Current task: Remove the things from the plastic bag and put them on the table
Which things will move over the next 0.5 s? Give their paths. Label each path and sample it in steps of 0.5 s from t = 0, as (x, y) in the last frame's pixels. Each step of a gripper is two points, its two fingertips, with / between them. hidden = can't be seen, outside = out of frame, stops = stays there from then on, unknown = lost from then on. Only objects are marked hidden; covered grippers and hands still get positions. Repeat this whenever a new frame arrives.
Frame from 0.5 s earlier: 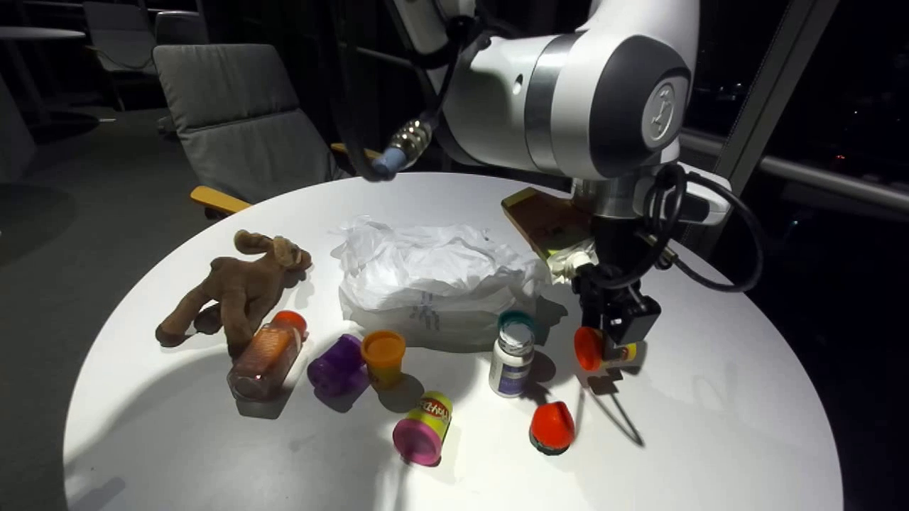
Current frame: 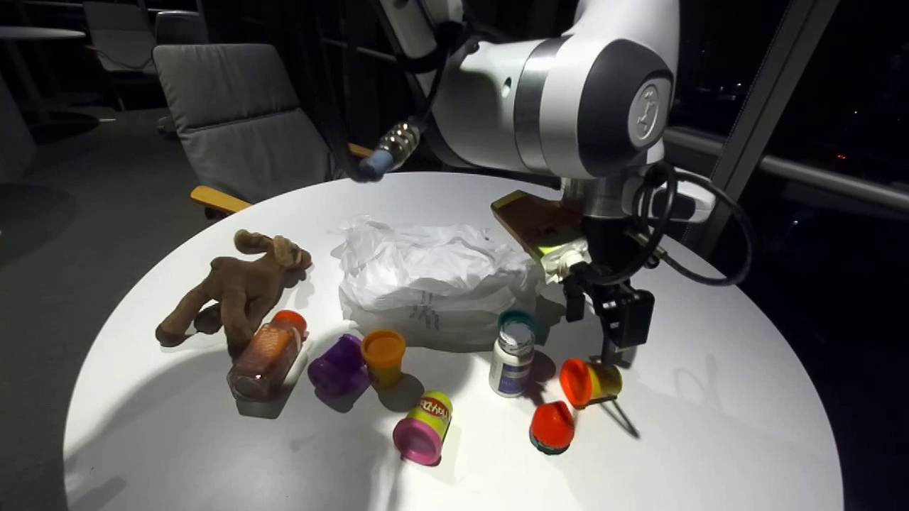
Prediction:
gripper: (611, 363)/(576, 324) (615, 236)/(547, 209)

